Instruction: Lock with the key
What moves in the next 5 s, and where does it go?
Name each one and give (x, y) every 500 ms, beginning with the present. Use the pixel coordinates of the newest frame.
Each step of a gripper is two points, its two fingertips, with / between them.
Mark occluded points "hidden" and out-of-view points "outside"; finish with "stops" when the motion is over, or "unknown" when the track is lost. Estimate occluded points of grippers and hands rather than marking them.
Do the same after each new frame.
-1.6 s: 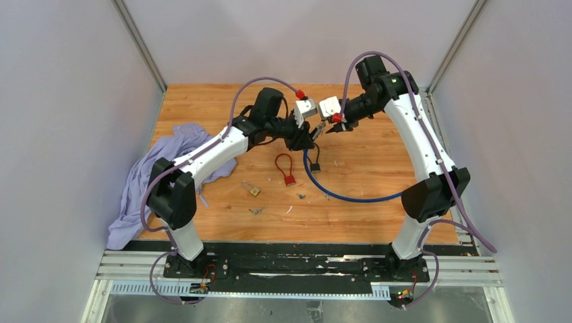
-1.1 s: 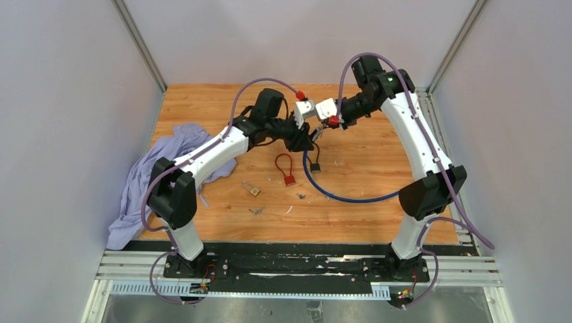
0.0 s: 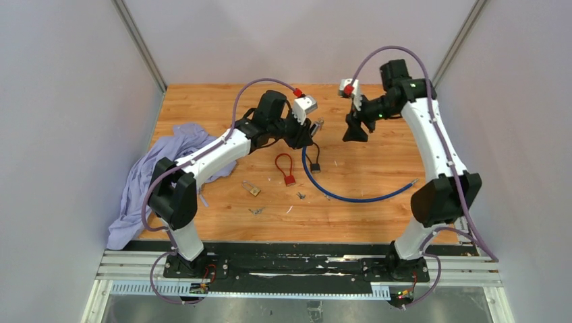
blue cable lock: (359, 165) (359, 166) (358, 166) (354, 168) (350, 168) (339, 170) (332, 174) (327, 175) stops
small silver keys: (320, 123) (320, 124) (321, 124) (321, 124) (320, 124) (326, 129) (334, 134) stops
robot's left gripper: (310, 138)/(313, 142) (309, 139)/(313, 142) (311, 141)/(315, 144) (312, 141)/(315, 145) (310, 142)/(314, 145) (313, 145)/(317, 147) (318, 149)/(323, 152) stops
robot's right gripper: (342, 139)/(345, 123) (388, 167)/(402, 163) (399, 185)/(411, 188) (399, 183)/(403, 184) (390, 173)/(392, 174) (366, 159)/(368, 158) (345, 151)/(347, 150) (338, 151)/(340, 149) (337, 152)/(338, 151) stops

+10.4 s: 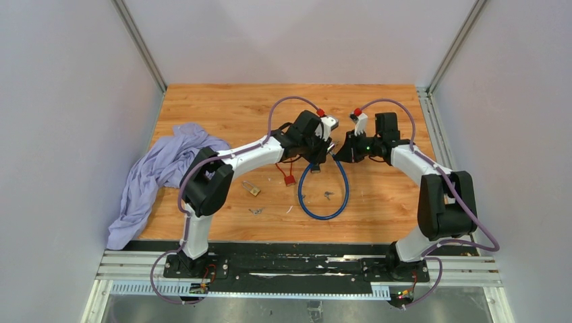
blue cable lock: (323, 181) (324, 179) (324, 178) (323, 175) (323, 169) (322, 159) (321, 156) (320, 159) (321, 162) stops
small silver keys: (335, 143) (333, 141) (332, 139) (328, 138) (328, 131) (328, 123) (326, 125) (327, 132) (329, 138) stops
robot's left gripper: (322, 158)/(326, 161) (320, 155)/(324, 158) (318, 154)/(322, 156) (316, 155)/(320, 158) (318, 147)/(322, 150) (315, 139)/(318, 143) (311, 137)/(314, 142) (313, 145)/(314, 151) (314, 151)/(315, 157) stops
robot's right gripper: (334, 157)/(335, 156) (335, 153)/(338, 152) (334, 164)/(340, 161) (334, 166)/(335, 165) (335, 156)/(336, 155) (335, 148)/(336, 146) (333, 140)/(334, 138) (333, 145)/(335, 142) (334, 152)/(341, 141) (339, 149)/(344, 139) (333, 141)/(337, 134)

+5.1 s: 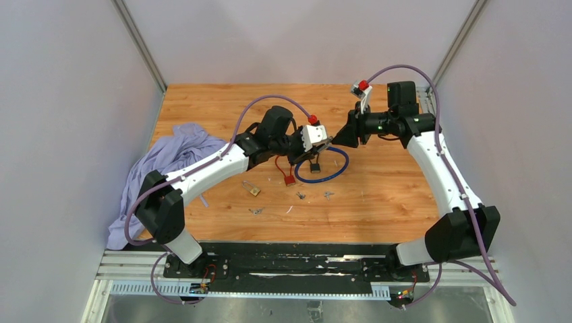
robot's right gripper: (332, 141)/(336, 136) (331, 139)/(334, 136) (329, 140)/(330, 139) (329, 140)/(330, 139) (331, 141)/(330, 140) (331, 141)/(331, 140) (333, 142)/(333, 141) (333, 143)/(333, 140) (331, 149)/(331, 137) (327, 151)/(327, 143) (323, 147)/(323, 146)

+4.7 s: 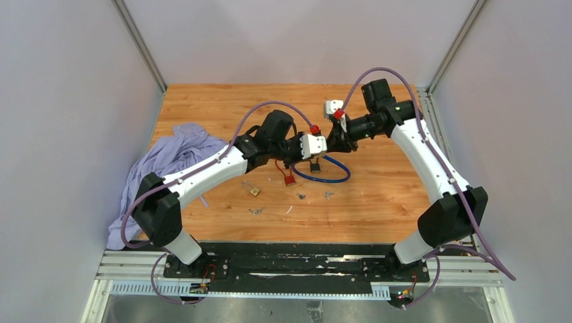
blue cable lock: (322, 165) (322, 165) (322, 165) (322, 165) (331, 161) (340, 157) (350, 154) (368, 159) stops
small silver keys: (329, 146) (328, 146) (328, 145) (329, 147) hidden hidden hidden hidden hidden (359, 199) (358, 201)
robot's left gripper: (308, 156)/(309, 159) (309, 156)/(309, 159) (308, 152)/(309, 156) (308, 152)/(309, 156) (302, 154)/(303, 158) (309, 137)/(311, 140) (337, 135)/(338, 137) (353, 141)/(355, 141) (342, 124)/(350, 124) (305, 114)/(319, 122) (261, 111)/(282, 126)
robot's right gripper: (323, 151)/(323, 147) (324, 147)/(324, 146) (328, 145)/(328, 144) (330, 146)/(330, 145) (335, 141)/(335, 140) (362, 133)/(363, 132) (386, 135)/(387, 135) (388, 155)/(389, 155) (377, 174)/(377, 173) (360, 195)/(361, 195) (360, 199)/(364, 196)

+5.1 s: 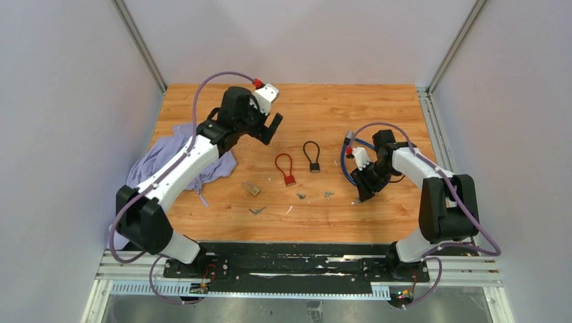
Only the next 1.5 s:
robot's left gripper: (253, 114)/(275, 129) (210, 119)/(237, 132) (190, 128)/(220, 135) (190, 132)/(220, 140)
robot's right gripper: (361, 200)/(368, 194) (371, 162)/(385, 152) (371, 149)/(388, 140) (376, 146)/(396, 136)

